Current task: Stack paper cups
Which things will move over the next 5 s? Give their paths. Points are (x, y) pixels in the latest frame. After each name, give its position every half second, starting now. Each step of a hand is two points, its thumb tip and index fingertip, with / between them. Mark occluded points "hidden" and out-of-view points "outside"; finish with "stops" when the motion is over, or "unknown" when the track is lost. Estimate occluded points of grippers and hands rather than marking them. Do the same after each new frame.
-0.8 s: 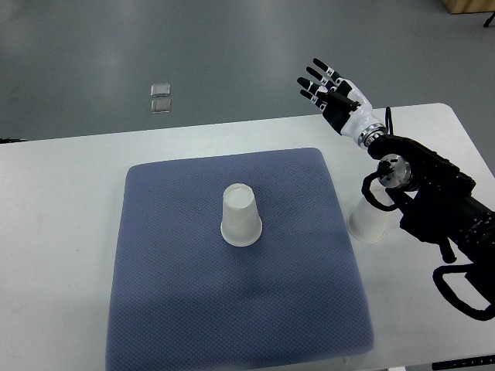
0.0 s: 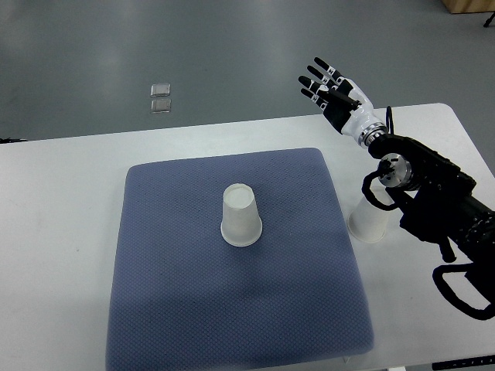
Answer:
white paper cup: (371, 216) (371, 216) (371, 216) (371, 216) (371, 216) (371, 216) (371, 216) (371, 216) (371, 216) (371, 207) (368, 187)
right robot hand: (306, 86)/(316, 58) (303, 77)/(315, 49) (309, 77)/(318, 48) (345, 117)/(332, 77) (373, 155)/(342, 111) (388, 190)/(346, 153) (393, 219)/(346, 185) (389, 226)/(343, 193) (383, 226)/(346, 201) (380, 215)/(350, 196) (375, 194)/(351, 178)

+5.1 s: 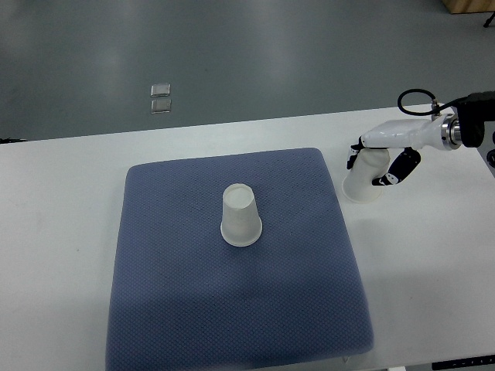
white paper cup: (365, 176) (321, 149) (245, 165) (238, 179) (241, 187) (243, 195) (240, 206) (239, 210) stops
right robot hand: (373, 183)/(348, 167) (331, 155)/(303, 141) (256, 171)/(222, 161) (248, 184)/(215, 176) (249, 192)/(218, 184) (253, 198)/(216, 186) (256, 202)/(203, 181) (256, 169)/(202, 134) (247, 118)/(216, 67) (235, 93)/(243, 39) (263, 79)/(287, 45)

